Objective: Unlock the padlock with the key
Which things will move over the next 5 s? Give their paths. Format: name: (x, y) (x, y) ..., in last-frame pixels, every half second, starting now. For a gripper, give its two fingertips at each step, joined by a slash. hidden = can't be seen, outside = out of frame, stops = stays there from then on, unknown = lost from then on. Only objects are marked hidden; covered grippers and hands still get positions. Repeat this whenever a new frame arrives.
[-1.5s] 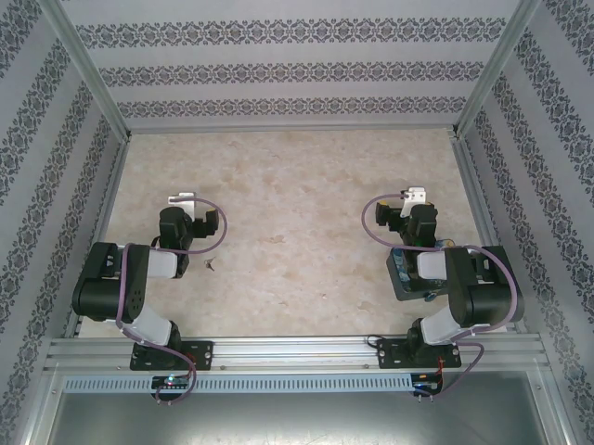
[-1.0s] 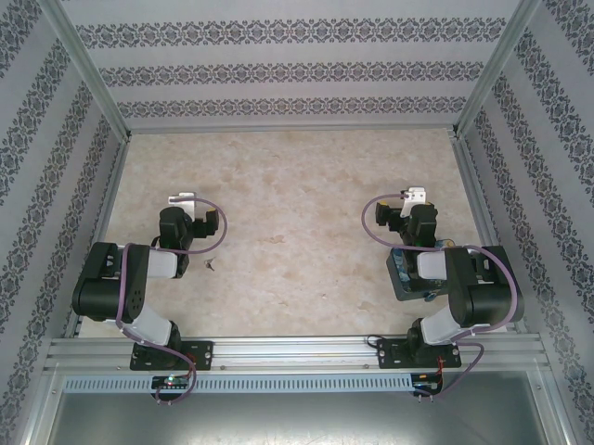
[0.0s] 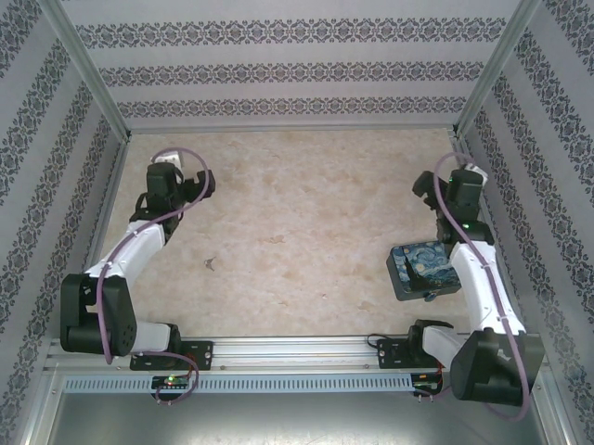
Starry Night tin box: (424, 271) (423, 270) (422, 269) (366, 259) (341, 245) (342, 245) (348, 244) (340, 252) (340, 252) (340, 252) (327, 243)
small blue padlock: (430, 298) (429, 297) (428, 297) (376, 285) (363, 260) (363, 259) (371, 256) (358, 272) (358, 272) (358, 272) (338, 265)
robot's left gripper: (176, 182)/(207, 176) (229, 191)/(259, 188) (233, 188)/(263, 185) (238, 195)/(266, 188) (260, 226)/(287, 218) (295, 246)/(321, 238) (318, 258)/(342, 245) (311, 235)/(333, 218) (290, 242)/(314, 226) (308, 275)/(333, 258) (291, 246)/(312, 225)
robot's right gripper: (428, 180)/(456, 200) (471, 240)/(486, 273) (453, 244)/(466, 276) (378, 244)/(399, 270) (349, 213)/(376, 231) (357, 192)/(381, 211) (349, 192)/(373, 210) (342, 207)/(365, 224) (347, 204)/(371, 221) (349, 210)/(374, 226) (333, 222)/(358, 238)

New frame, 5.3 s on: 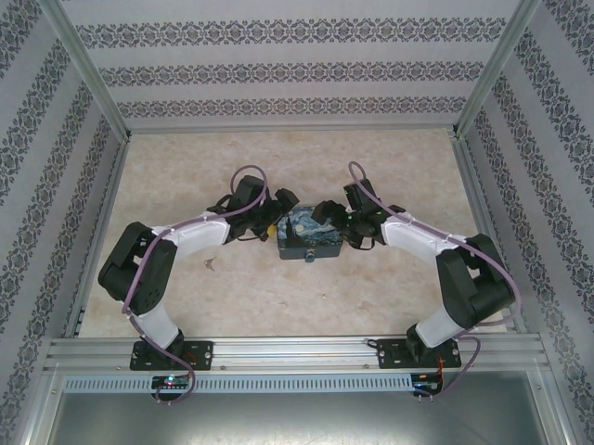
robot's left gripper: (277, 226)/(296, 204) (276, 218)/(294, 197) (276, 222)/(293, 200) (253, 202)/(273, 181) (212, 214)/(242, 200) (202, 251)/(227, 243) (202, 264)/(223, 259) (199, 267)/(218, 262) (204, 268)/(215, 265) (210, 266)/(210, 265) (222, 258)/(222, 257)
robot's right gripper: (316, 218)/(340, 235) (313, 212)/(335, 231) (315, 203)/(336, 223) (343, 187)/(362, 209) (338, 201)/(360, 217) (326, 231)/(351, 241) (356, 231)/(383, 246) (361, 234)/(386, 251) (360, 234)/(384, 250) (357, 233)/(380, 250) (352, 230)/(374, 246)

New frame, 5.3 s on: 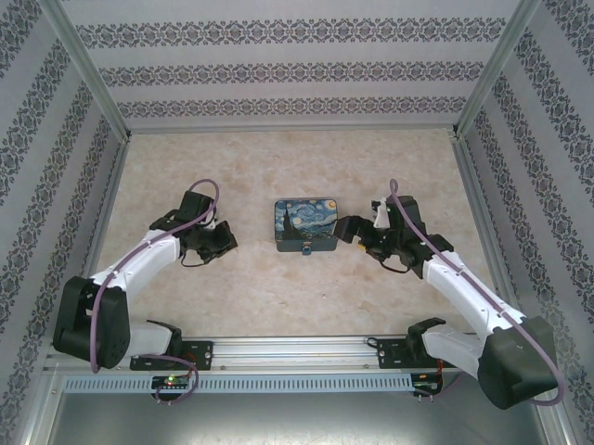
small keys on a ring: hidden hidden hidden (311, 219) (328, 218) (330, 217) (330, 219) (329, 215) (329, 210) (331, 206) (333, 204)
robot's left gripper: (235, 246)/(235, 246) (252, 224)/(252, 224) (284, 207)/(284, 207) (312, 216)/(312, 216) (327, 219)/(327, 219) (330, 221)/(331, 221) (329, 224)/(329, 224) (315, 221)/(333, 214) (314, 223)/(324, 204) (321, 209)/(319, 189) (324, 215)/(322, 197)
robot's right gripper: (335, 231)/(357, 244) (316, 231)/(337, 243) (316, 226)/(335, 244) (336, 207)/(343, 231) (326, 203)/(330, 227) (324, 206)/(325, 217) (326, 212)/(326, 212) (330, 208)/(330, 209) (328, 201)/(328, 201) (334, 194)/(334, 194) (335, 193)/(335, 193)

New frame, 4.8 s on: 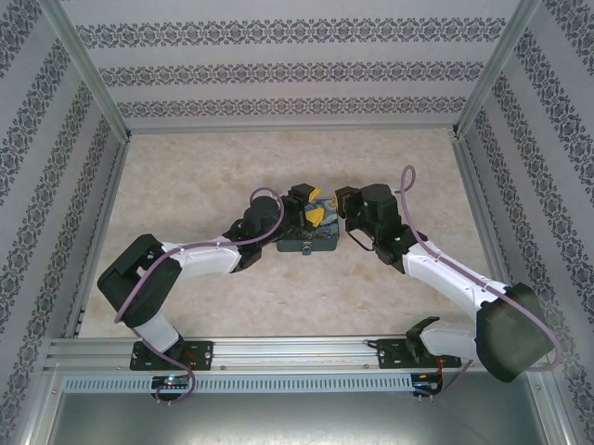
small keys on a ring: (334, 203) (331, 205) (329, 207) (329, 207) (328, 199) (327, 190) (323, 185) (321, 182) (323, 177) stops
robot's left gripper: (322, 209)/(319, 191) (327, 215)/(324, 197) (329, 211)/(327, 199) (329, 207)/(328, 201) (328, 204)/(328, 203) (329, 178)/(329, 178) (327, 174)/(327, 174) (323, 172)/(323, 171) (323, 165)/(324, 165) stops
robot's right gripper: (336, 193)/(336, 193) (334, 193)/(334, 194) (331, 195)/(331, 196) (332, 196)/(332, 196) (334, 198)/(334, 201) (361, 197)/(370, 222) (346, 178)/(354, 188) (332, 175)/(336, 180) (326, 169)/(330, 174) (323, 168)/(326, 171) (325, 174)/(327, 178)

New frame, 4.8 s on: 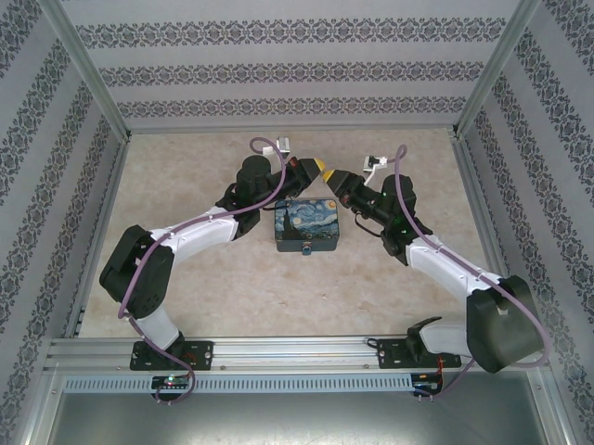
small keys on a ring: (323, 176) (323, 177) (322, 178) (322, 180) (322, 184) (322, 184) (322, 184) (322, 184) (322, 184) (324, 179) (326, 163)
robot's left gripper: (323, 165)/(323, 165) (326, 167)/(326, 167) (324, 168)/(327, 164) (312, 167)/(319, 160) (319, 175)/(324, 169) (321, 176)/(326, 171) (322, 175)/(326, 169) (323, 173)/(325, 171) (324, 171)/(324, 171) (324, 166)/(324, 166) (327, 147)/(327, 147)
robot's right gripper: (324, 175)/(327, 179) (325, 174)/(327, 177) (325, 174)/(325, 174) (326, 181)/(326, 181) (326, 181)/(326, 181) (326, 181)/(326, 181) (326, 183)/(326, 183) (326, 183)/(326, 183) (326, 183)/(326, 183) (349, 167)/(356, 187) (364, 168)/(375, 189)

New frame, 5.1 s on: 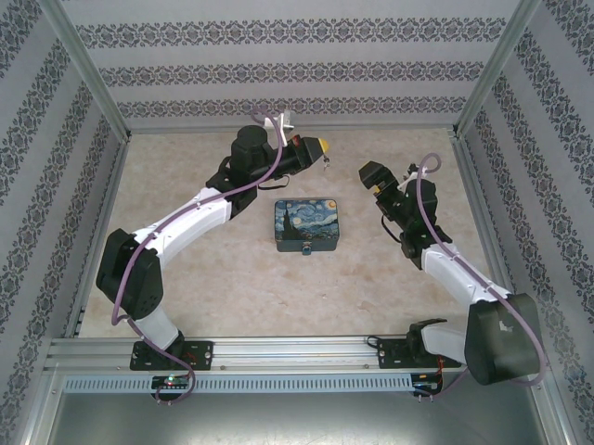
small keys on a ring: (326, 159) (326, 159) (327, 158) (328, 158) (327, 157) (326, 158) (324, 160) (322, 164) (323, 166) (323, 176) (324, 190)
robot's left gripper: (327, 146)/(327, 146) (327, 144)/(327, 143) (328, 141)/(328, 141) (327, 143)/(328, 143) (328, 143)/(328, 143) (328, 143)/(328, 142) (326, 145)/(326, 145) (323, 148)/(323, 148) (320, 152)/(320, 152) (301, 156)/(314, 141) (278, 213)/(302, 206)
robot's right gripper: (363, 166)/(376, 186) (354, 156)/(361, 175) (335, 157)/(339, 166) (333, 149)/(335, 155) (327, 153)/(328, 157) (326, 153)/(327, 156) (326, 155)/(326, 156) (326, 158)/(326, 158) (325, 161)/(326, 161) (330, 161)/(331, 162) (340, 179)/(340, 180)

